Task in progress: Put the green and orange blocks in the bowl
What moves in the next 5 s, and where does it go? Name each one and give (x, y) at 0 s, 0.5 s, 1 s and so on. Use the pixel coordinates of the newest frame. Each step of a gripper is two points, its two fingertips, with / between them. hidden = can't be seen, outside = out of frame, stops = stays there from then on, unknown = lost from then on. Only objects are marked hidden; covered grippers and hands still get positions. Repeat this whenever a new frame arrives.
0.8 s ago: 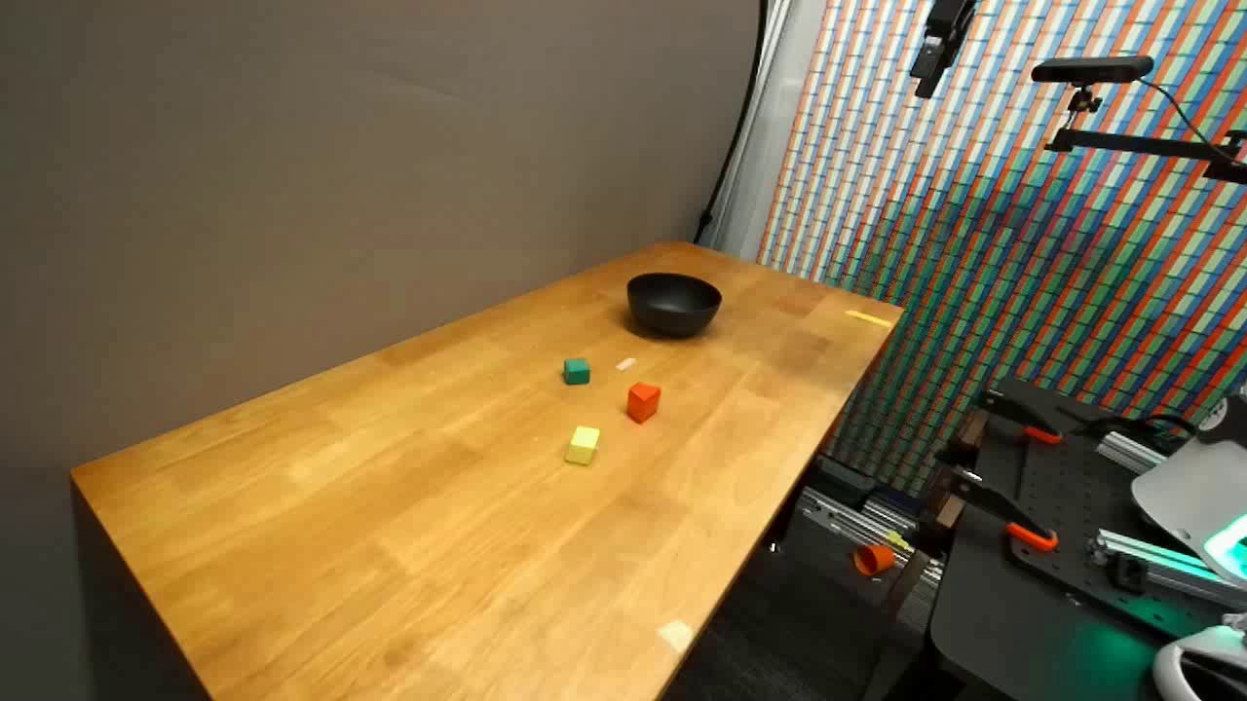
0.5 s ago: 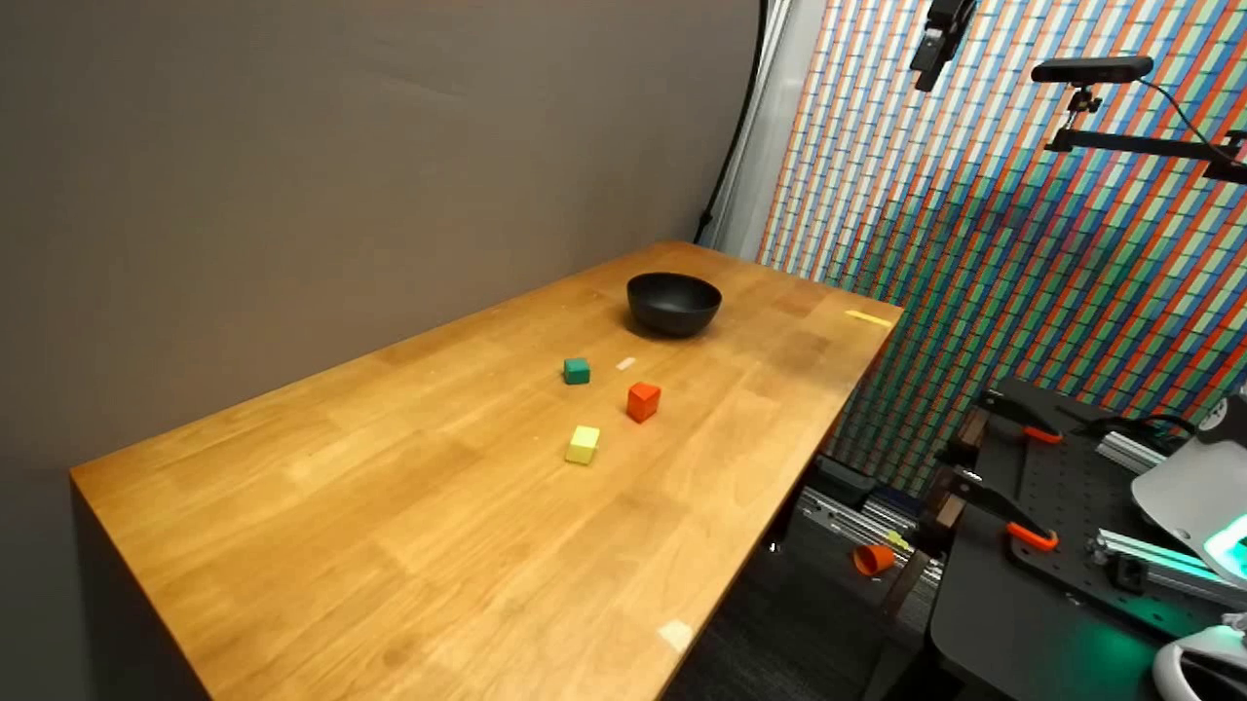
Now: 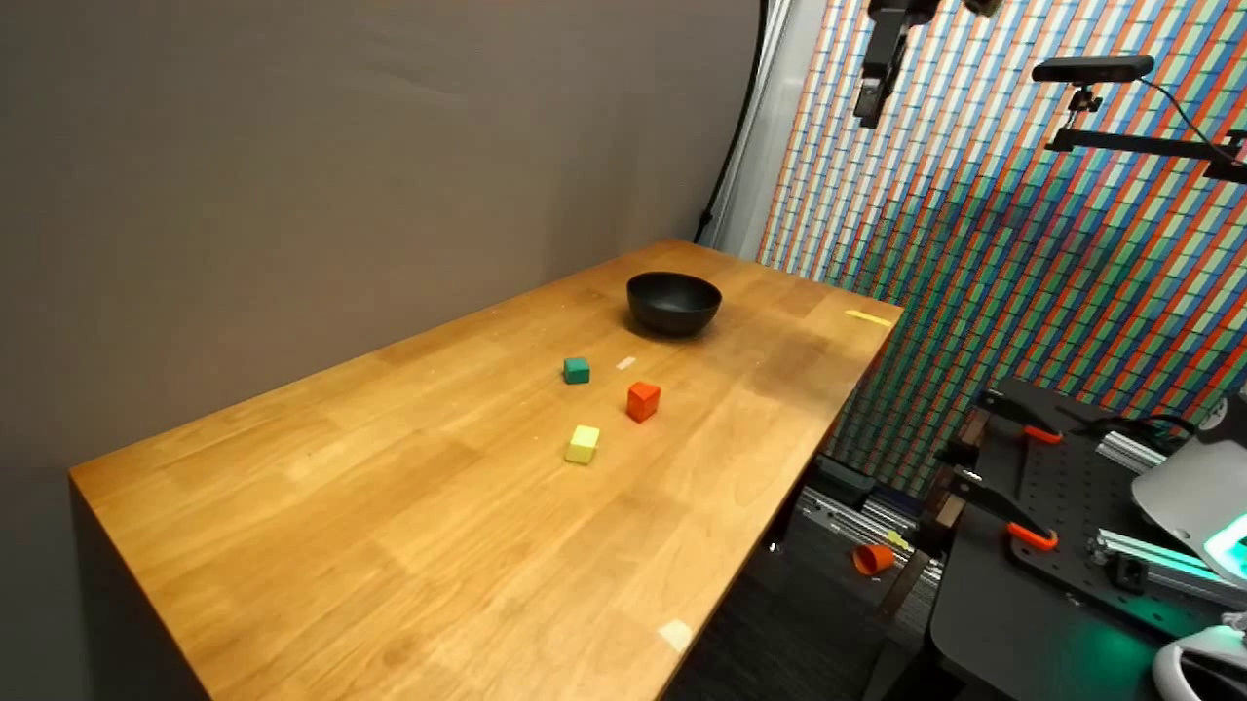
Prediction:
green block: (577, 370) (577, 370) (577, 370) (577, 370) (577, 370) (577, 370) (577, 370) (577, 370) (585, 342) (601, 290) (649, 268)
gripper: (867, 130)/(862, 121) (752, 210)/(754, 215) (657, 251)/(668, 260) (607, 270)/(623, 284) (584, 304)/(601, 318) (570, 327)/(586, 338) (568, 340)/(584, 351) (572, 365)/(588, 382) (571, 367)/(578, 378) (597, 297)/(599, 308) (654, 235)/(652, 246)

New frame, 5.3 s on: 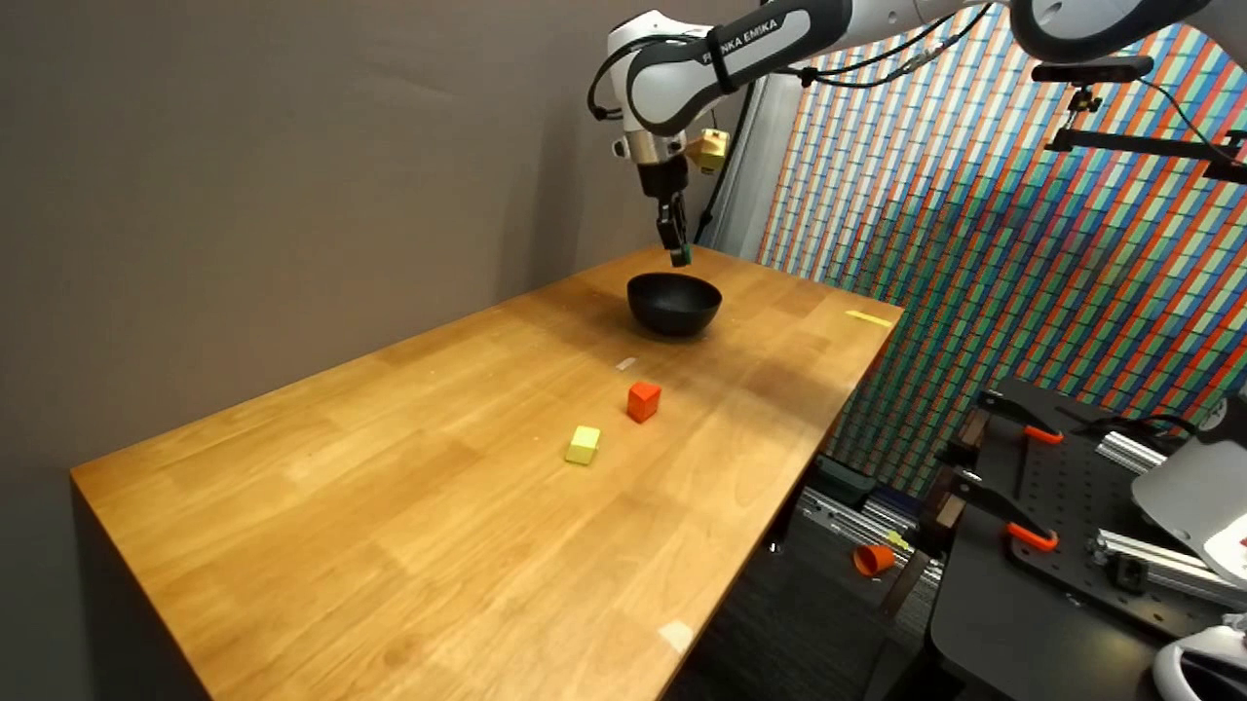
orange block: (643, 401) (643, 401) (643, 401) (643, 401) (643, 401) (643, 401) (643, 401) (643, 397) (641, 375) hidden hidden
gripper: (685, 255)/(682, 266) (682, 259)/(675, 278) (677, 320)/(670, 339) (666, 359)/(666, 380) (658, 351)/(663, 380) (666, 381)/(678, 414) (655, 377)/(671, 412) (639, 387)/(653, 417) (641, 379)/(649, 397) (649, 284)/(650, 303) (680, 260)/(677, 282)

